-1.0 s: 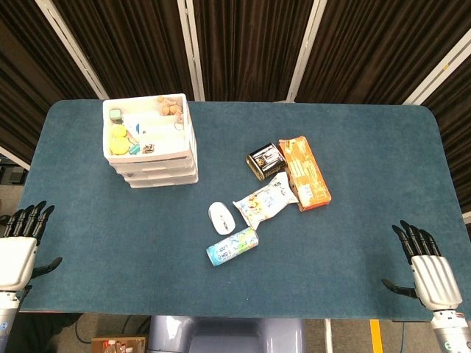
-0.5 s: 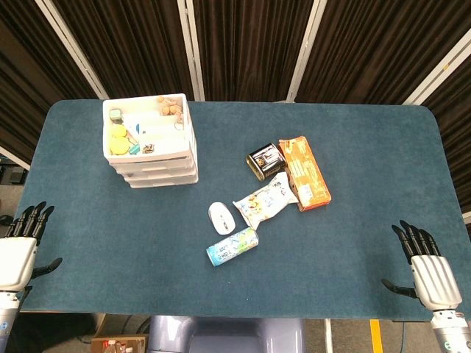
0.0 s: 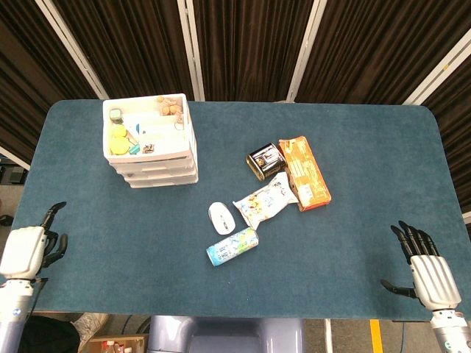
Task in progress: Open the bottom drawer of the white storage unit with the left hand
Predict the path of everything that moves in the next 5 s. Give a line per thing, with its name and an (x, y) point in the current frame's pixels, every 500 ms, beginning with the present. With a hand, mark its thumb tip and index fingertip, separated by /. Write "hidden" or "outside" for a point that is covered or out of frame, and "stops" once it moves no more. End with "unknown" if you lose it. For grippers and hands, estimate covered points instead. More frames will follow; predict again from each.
clear plastic drawer: (162, 175) (162, 175) (162, 175) (162, 175) (162, 175) (162, 175) (163, 176) (167, 181) (170, 186) stops
left robot hand: (65, 235)/(66, 203) (107, 224)/(105, 198) (151, 214)/(147, 192) (171, 208)/(164, 188) (178, 204)/(171, 185) (180, 201)/(173, 183) (182, 199)/(177, 184) (185, 204)/(182, 189) (186, 214)/(185, 198) (183, 224)/(187, 207) (171, 210)/(176, 190)

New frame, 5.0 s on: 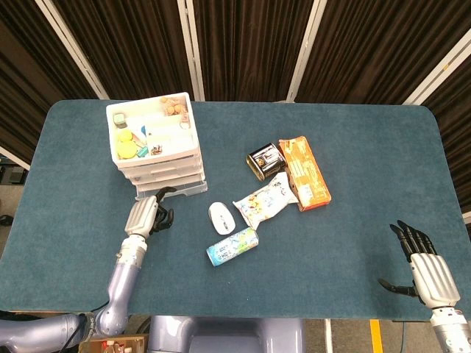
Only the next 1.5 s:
clear plastic drawer: (170, 186) (170, 186) (175, 192) (177, 196)
left robot hand: (171, 210)/(176, 190) (158, 207)/(160, 191) (165, 221)/(168, 205) (167, 230)/(170, 209)

